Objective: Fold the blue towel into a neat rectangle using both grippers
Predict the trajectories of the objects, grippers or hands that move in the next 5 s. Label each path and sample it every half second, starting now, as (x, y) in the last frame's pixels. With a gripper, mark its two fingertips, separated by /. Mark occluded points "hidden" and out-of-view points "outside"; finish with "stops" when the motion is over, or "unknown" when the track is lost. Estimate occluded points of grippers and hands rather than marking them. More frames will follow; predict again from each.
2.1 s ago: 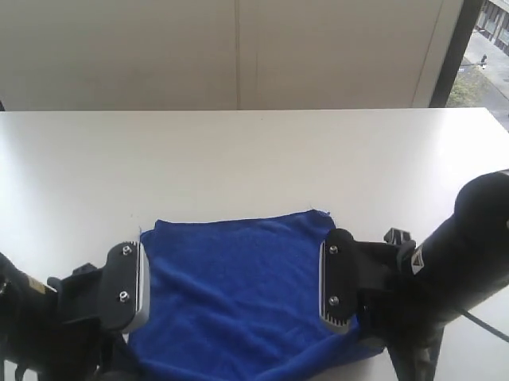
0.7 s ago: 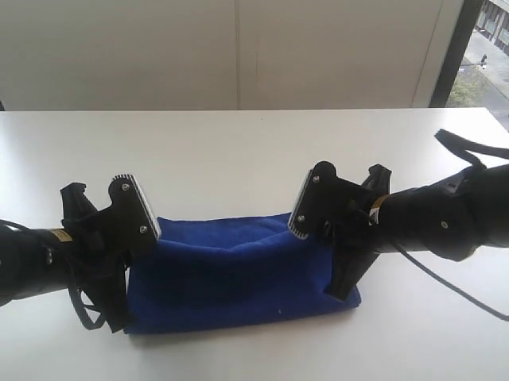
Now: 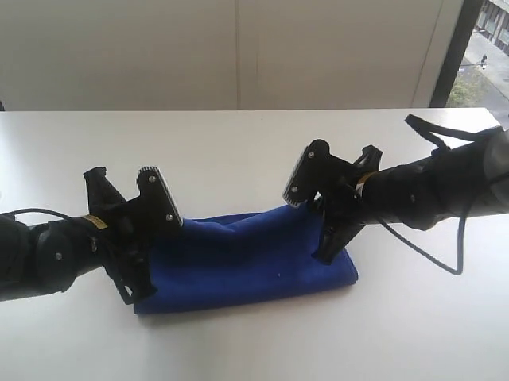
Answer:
blue towel: (241, 261) (241, 257) (242, 254) (241, 252) (241, 249) (241, 248) (241, 248) (245, 254) stops
robot's left gripper: (152, 200)/(155, 203) (146, 210)/(149, 214) (142, 210)/(151, 222) (116, 172)/(147, 205) (113, 168)/(145, 201) (192, 224)/(195, 225) (191, 228)/(194, 229) (185, 242)/(187, 243) (182, 247)/(184, 248) stops
robot's right gripper: (318, 210)/(319, 208) (318, 203)/(319, 201) (308, 222)/(322, 194) (306, 216)/(322, 184) (313, 195)/(333, 166) (321, 171)/(321, 171) (315, 242)/(315, 242) (325, 280)/(325, 280) (324, 219)/(324, 219) (318, 197)/(318, 197) (316, 192)/(316, 191)

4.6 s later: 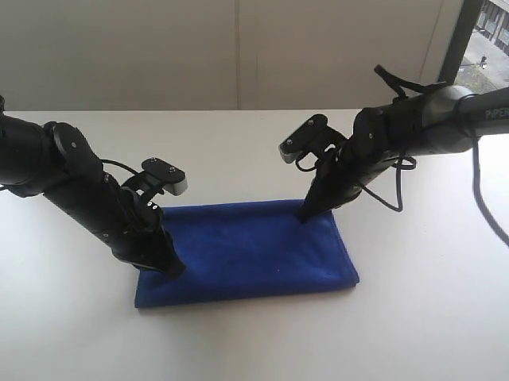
robot's left gripper: (182, 247)/(184, 248) (182, 247)/(184, 248) (181, 260)/(184, 261) (181, 263)/(183, 263) (175, 210)/(177, 211) outside outside outside outside outside outside
robot's right gripper: (318, 202)/(318, 201) (316, 182)/(316, 182) (313, 210)/(313, 210) (308, 205)/(308, 205) (317, 140)/(317, 140) (445, 91)/(445, 91) (472, 273)/(472, 273) (470, 297)/(470, 297) stops

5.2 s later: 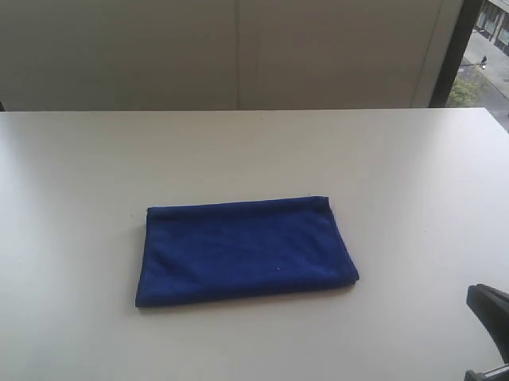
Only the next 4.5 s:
robot's right gripper: (470, 297)/(470, 297) (470, 296)/(470, 296) outside outside outside outside outside stops

